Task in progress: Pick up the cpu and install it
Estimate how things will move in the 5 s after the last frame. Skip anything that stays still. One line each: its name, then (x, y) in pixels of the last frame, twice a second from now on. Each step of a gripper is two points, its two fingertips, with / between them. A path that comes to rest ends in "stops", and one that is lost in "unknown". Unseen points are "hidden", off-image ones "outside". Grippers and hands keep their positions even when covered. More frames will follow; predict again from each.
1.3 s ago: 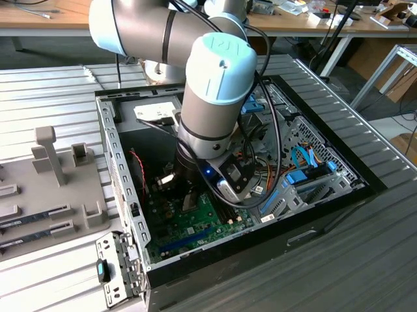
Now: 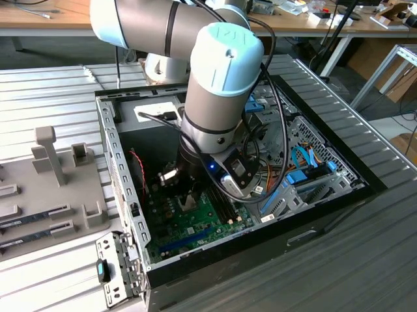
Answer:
gripper: (196, 197)/(183, 200) (196, 196)/(184, 199) (195, 196)/(189, 197) (199, 192)/(199, 192) (199, 191)/(199, 192) (199, 191)/(199, 192) (199, 191)/(199, 191) (197, 187)/(197, 187) (196, 183)/(196, 183) (197, 175)/(197, 175) (198, 171)/(198, 171)

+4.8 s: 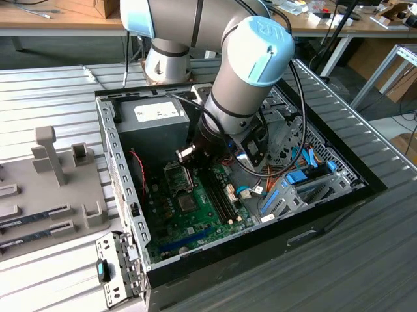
gripper: (197, 172)/(197, 172) (198, 169)/(197, 169) (198, 163)/(198, 164) (197, 163)/(196, 163) (197, 157)/(196, 157) (194, 158)/(194, 158) (194, 159)/(194, 159) (192, 155)/(192, 156) stops

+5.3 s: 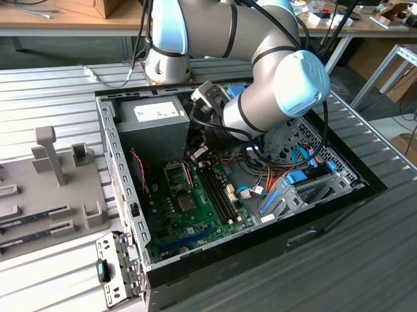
gripper: (189, 154)/(189, 154) (188, 154)/(188, 154) (187, 157)/(187, 157) (188, 160)/(188, 160) (187, 161)/(187, 161) stops

